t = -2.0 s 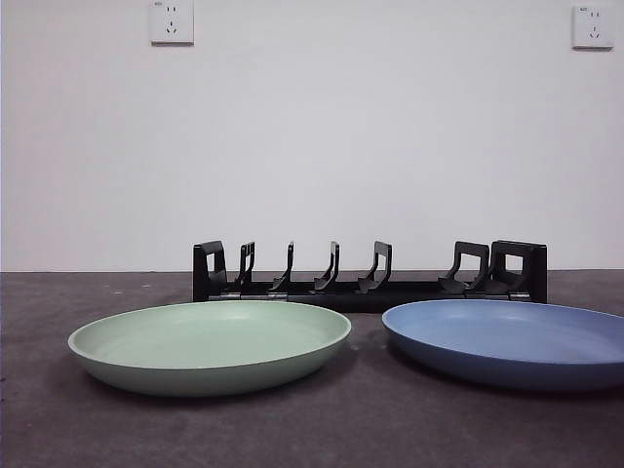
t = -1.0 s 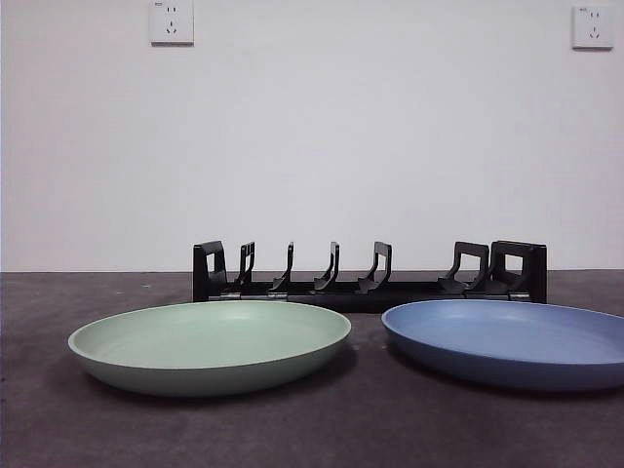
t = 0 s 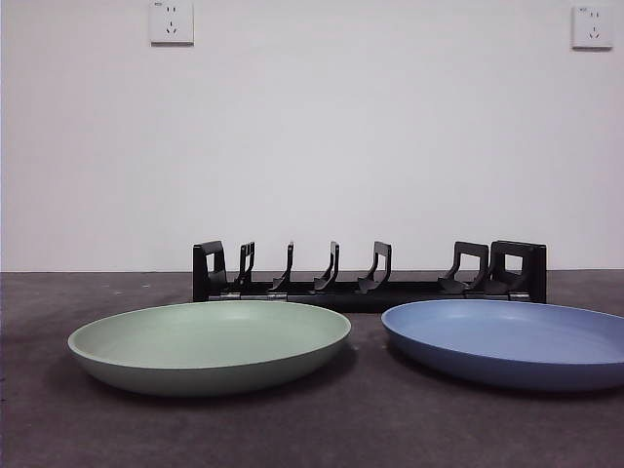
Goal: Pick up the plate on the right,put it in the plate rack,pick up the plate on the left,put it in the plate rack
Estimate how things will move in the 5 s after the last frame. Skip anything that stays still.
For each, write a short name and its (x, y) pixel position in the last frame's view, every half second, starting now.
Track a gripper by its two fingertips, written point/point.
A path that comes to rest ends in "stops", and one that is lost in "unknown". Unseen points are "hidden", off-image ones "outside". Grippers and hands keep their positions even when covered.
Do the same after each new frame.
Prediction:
blue plate: (520, 344) (520, 344) (520, 344) (520, 344) (520, 344) (506, 344) (505, 300) (491, 155) (463, 106) (450, 82) (436, 65)
left gripper: outside outside outside outside outside outside (158, 8)/(174, 0) (252, 43)/(269, 12) (321, 88)/(336, 21) (345, 90)/(356, 33) (347, 84)/(348, 53)
right gripper: outside outside (565, 241)/(622, 254) (561, 302)/(622, 314) (588, 340)/(622, 350) (602, 340)/(617, 346) (603, 278)/(618, 284) (588, 144)/(603, 150) (562, 97)/(577, 103) (551, 72)/(566, 79) (538, 48)/(553, 56)

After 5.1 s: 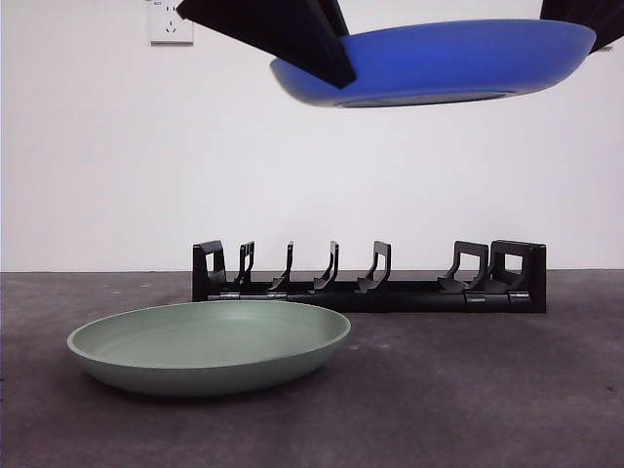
blue plate: (434, 63) (427, 65) (374, 89) (326, 59) (287, 97) (275, 194) (278, 221) stops
left gripper: (347, 84)/(347, 56) (347, 90)/(347, 62) (332, 103)/(331, 77) outside outside (293, 177)/(291, 171) (286, 177)/(304, 166) (261, 116)/(286, 101) (216, 18)/(239, 0) outside outside
right gripper: (536, 45)/(551, 53) (527, 40)/(553, 64) (480, 12)/(522, 55) outside outside outside outside outside outside (358, 151)/(407, 184) (312, 280)/(364, 301)

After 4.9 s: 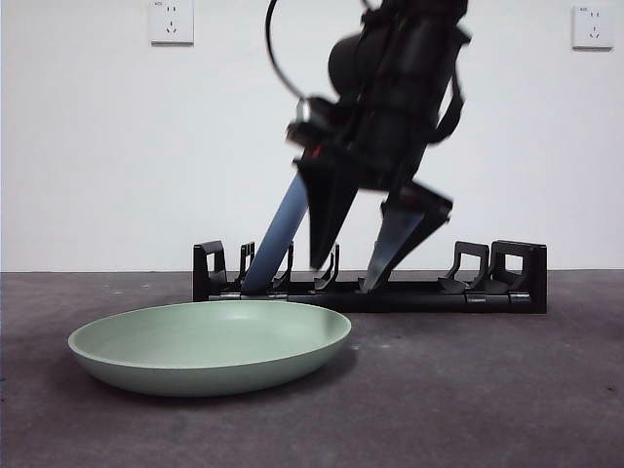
green plate: (210, 347) (209, 347) (197, 349) (236, 307) (323, 152) (384, 84) (414, 56) (415, 52) (443, 51) (428, 35) (395, 109)
left gripper: outside outside outside outside (183, 37)/(226, 14) (250, 96)/(281, 45) (311, 120)/(321, 73) (328, 103)/(327, 75) (393, 65)/(389, 42) outside (422, 95)/(423, 86)
right gripper: (316, 269)/(366, 292) (299, 322)/(355, 335) (311, 334)/(329, 335) (351, 274)/(362, 271) (430, 133)/(441, 132) (476, 71)/(488, 71) (503, 32)/(518, 35) outside outside outside outside

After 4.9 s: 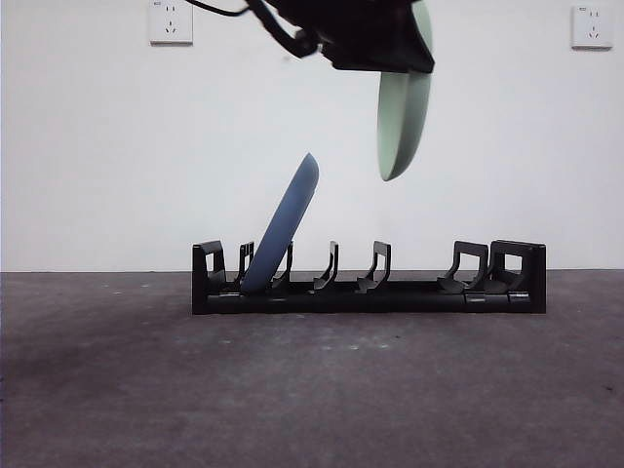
green plate: (405, 85) (371, 169) (365, 204) (368, 226) (377, 228) stops
left gripper: (432, 70)/(432, 61) (399, 156)/(400, 148) (390, 193)/(391, 186) (386, 218)/(393, 213) (378, 183)/(396, 181) (307, 63)/(331, 51) outside outside outside outside outside

